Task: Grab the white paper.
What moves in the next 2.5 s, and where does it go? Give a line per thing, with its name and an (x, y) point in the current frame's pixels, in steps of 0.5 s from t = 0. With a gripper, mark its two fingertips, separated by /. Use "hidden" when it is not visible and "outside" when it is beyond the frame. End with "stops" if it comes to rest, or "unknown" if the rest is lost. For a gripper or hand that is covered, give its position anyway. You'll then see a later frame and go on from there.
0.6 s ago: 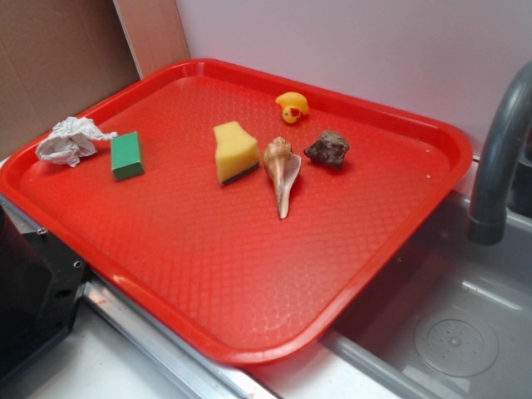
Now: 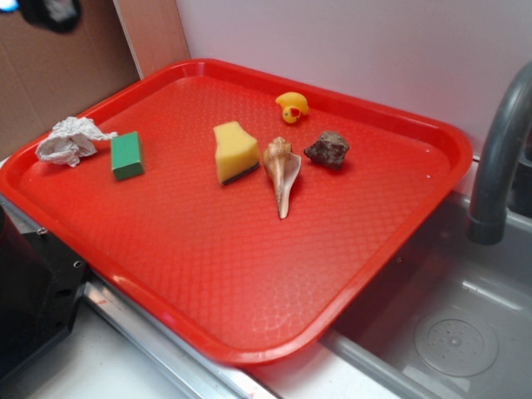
crumpled white paper: (72, 141) (72, 141) (72, 141) (73, 142) (71, 104) (80, 47)
robot's right gripper: (3, 11)/(51, 24) (17, 96)/(79, 92) (21, 126)/(81, 109) (42, 152)/(98, 142) (66, 117)/(93, 115) (84, 32)/(101, 36)

